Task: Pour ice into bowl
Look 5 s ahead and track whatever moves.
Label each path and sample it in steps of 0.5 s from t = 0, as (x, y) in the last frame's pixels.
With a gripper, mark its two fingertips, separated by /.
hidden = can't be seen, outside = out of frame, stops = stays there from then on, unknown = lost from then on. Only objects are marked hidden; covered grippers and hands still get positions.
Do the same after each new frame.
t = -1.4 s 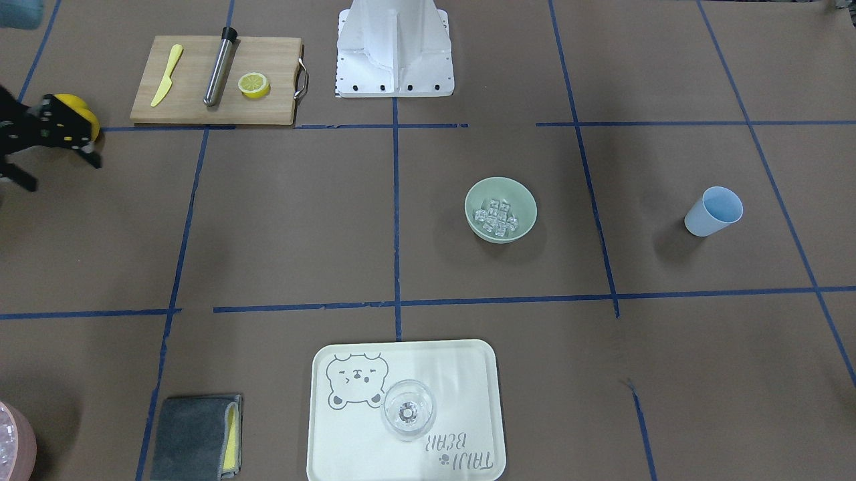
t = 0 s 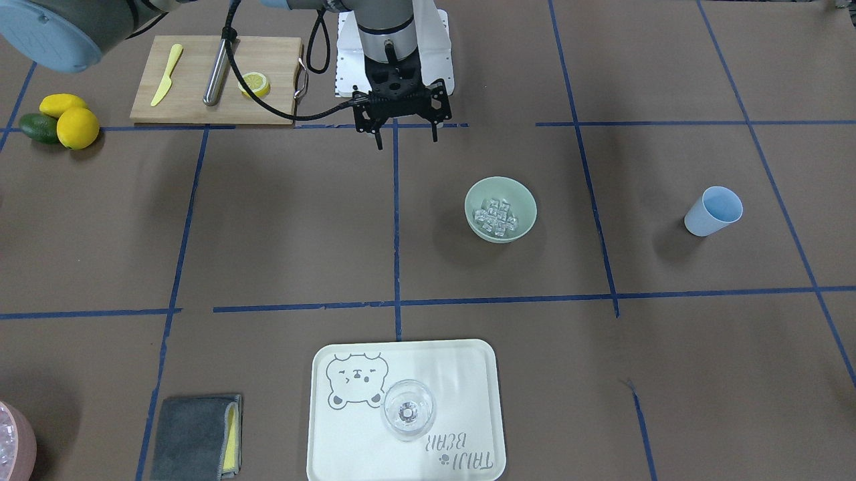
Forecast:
green bowl with ice cubes: (500, 210) (500, 210) (500, 210) (502, 208) (503, 207) (474, 207) (386, 211) (297, 215) (204, 216) (123, 212) (112, 216)
robot's right gripper: (433, 141)/(382, 148) (477, 165)/(430, 170) (486, 201)/(445, 203) (481, 215)/(447, 217) (468, 216)/(462, 217) (481, 210)/(479, 210) (448, 207)/(446, 208) (300, 220)/(297, 221) (163, 226)/(160, 226) (81, 219)/(79, 220) (63, 231)/(60, 232)

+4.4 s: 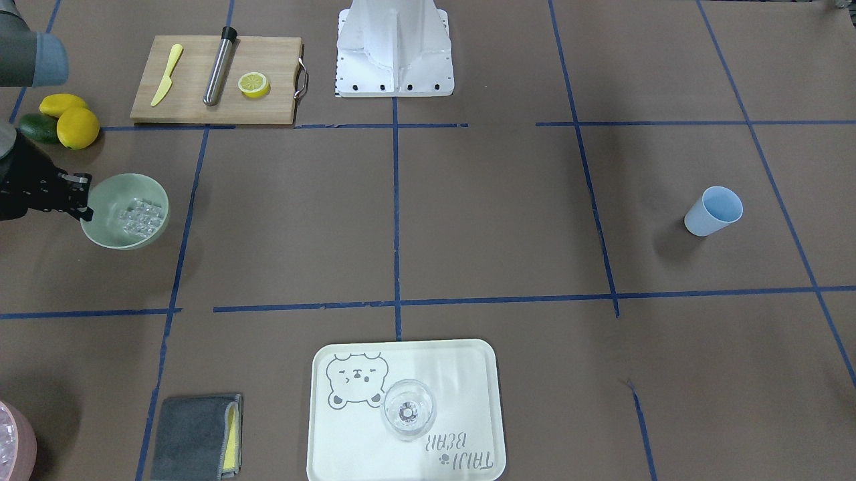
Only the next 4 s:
green bowl with ice cubes: (126, 211) (114, 215) (103, 219) (91, 223) stops
robot's right gripper: (95, 219)/(93, 219) (64, 230)/(61, 231) (59, 234)/(47, 236) outside outside outside stops

